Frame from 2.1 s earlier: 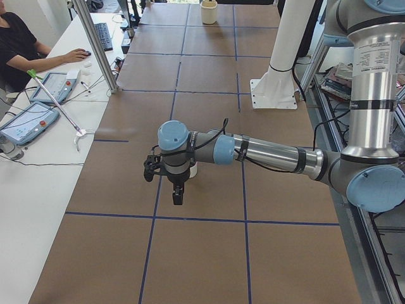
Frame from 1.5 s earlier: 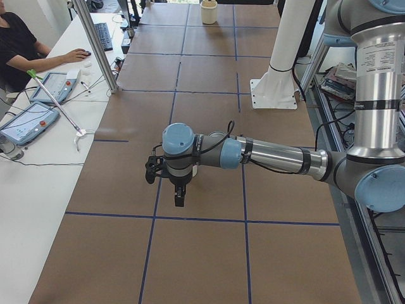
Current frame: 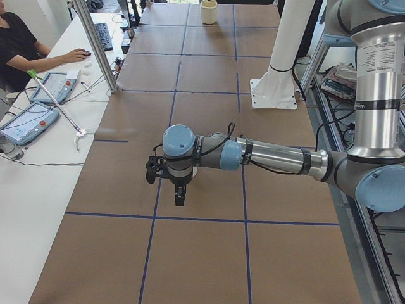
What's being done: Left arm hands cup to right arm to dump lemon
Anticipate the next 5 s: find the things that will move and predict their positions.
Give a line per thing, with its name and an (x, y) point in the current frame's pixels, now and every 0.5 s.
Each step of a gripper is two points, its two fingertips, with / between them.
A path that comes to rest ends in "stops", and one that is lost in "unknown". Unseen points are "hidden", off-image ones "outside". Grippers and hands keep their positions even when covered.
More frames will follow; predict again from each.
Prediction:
white mug with handle: (187, 167) (187, 167) (187, 167) (187, 167) (187, 167) (187, 167) (186, 163) (182, 147) (180, 126) (183, 98) (183, 77)
robot's left gripper: (181, 202)/(183, 179) (183, 195)/(185, 173) (185, 188)/(188, 167) (188, 179)/(190, 161) (191, 176)/(193, 160) (188, 179)/(191, 163) (188, 178)/(190, 166) (187, 159)/(187, 158) (185, 118)/(185, 118) (191, 92)/(191, 91) (188, 80)/(188, 79)
robot's right gripper: (210, 3)/outside (210, 3)/outside (211, 5)/(208, 1) (211, 8)/(208, 4) (210, 8)/(207, 5) (210, 8)/(207, 5) (211, 10)/(207, 6) (210, 15)/(206, 11) (203, 27)/(200, 23) (199, 42)/(195, 36) (202, 55)/(196, 47)

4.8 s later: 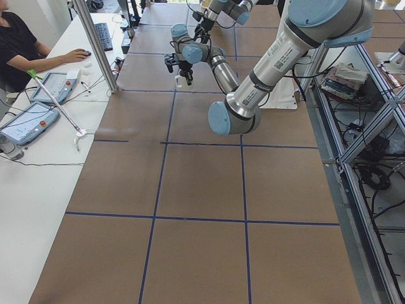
white mug with handle: (184, 82) (182, 71) (186, 67) (191, 64) (195, 61) (198, 61) (201, 61) (202, 61) (203, 60) (204, 59) (203, 54)
robot's left gripper: (190, 85)/(190, 84) (188, 74)/(188, 74) (195, 70)/(195, 69) (200, 67)/(200, 67) (202, 65)/(201, 65) (203, 65)/(203, 64) (207, 66)/(207, 65) (210, 65)/(210, 64) (211, 64)/(211, 63) (213, 60)/(211, 55) (209, 54)/(206, 42)
robot's right gripper: (199, 49)/(195, 43) (207, 61)/(201, 52) (210, 66)/(205, 56) (209, 66)/(204, 56) (209, 66)/(204, 57) (209, 66)/(204, 57) (209, 66)/(204, 57) (209, 67)/(205, 57) (209, 67)/(205, 58) (208, 67)/(204, 58) (206, 61)/(203, 53)

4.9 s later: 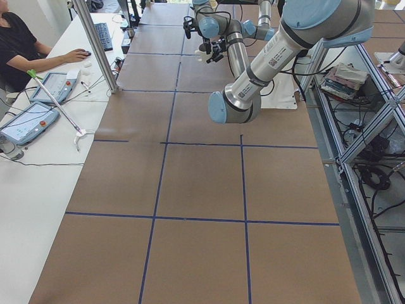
robot's right gripper: (207, 64)/(203, 55) (198, 42)/(197, 36) (200, 23)/(199, 19) (206, 9)/(206, 7) (209, 2)/(212, 4) outside/(213, 3) outside/(206, 0) outside outside outside outside

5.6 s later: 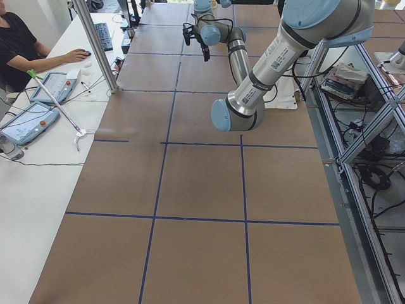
white mug with handle: hidden hidden (180, 24) (182, 32) (187, 46) (191, 56) (192, 59) (192, 59) (193, 59) (192, 58) (186, 54)
robot's left gripper: (206, 61)/(203, 49) (204, 62)/(201, 50) (202, 62)/(199, 50) (199, 62)/(196, 50) (196, 65)/(192, 53) (196, 63)/(192, 51) (202, 64)/(197, 53) (202, 64)/(198, 55) (201, 63)/(199, 59) (198, 60)/(198, 60) (191, 55)/(191, 55)
robot's right gripper: outside/(195, 1) (182, 5)/(186, 14) (179, 20)/(181, 25) (183, 41)/(183, 42) (189, 60)/(189, 57) (194, 67)/(192, 60) (195, 68)/(193, 59) (195, 68)/(193, 59) (196, 68)/(193, 59) (199, 70)/(196, 60) (205, 74)/(202, 63)

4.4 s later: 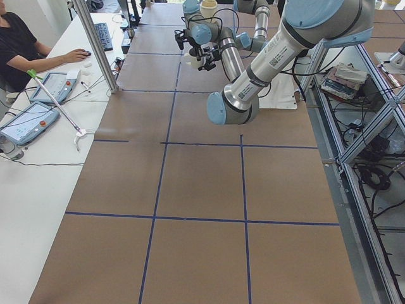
white mug with handle: (194, 59) (188, 55) (187, 69) (188, 103) (190, 142) (196, 164) hidden hidden hidden hidden hidden
robot's left gripper: (199, 61)/(199, 60) (193, 55)/(193, 55) (190, 69)/(190, 69) (188, 105)/(188, 105) (190, 147)/(190, 146) (195, 170)/(195, 169) (202, 183)/(203, 173) (193, 197)/(196, 177) (191, 207)/(195, 185) (197, 208)/(200, 186) (201, 208)/(203, 185)
robot's right gripper: (198, 70)/(195, 59) (205, 74)/(202, 63) (203, 70)/(199, 61) (192, 56)/(189, 47) (184, 36)/(181, 29) (188, 21)/(186, 16) (191, 17)/(190, 12) (200, 11)/(200, 7) (209, 10)/(209, 5) (213, 8)/(214, 4) (215, 3)/outside

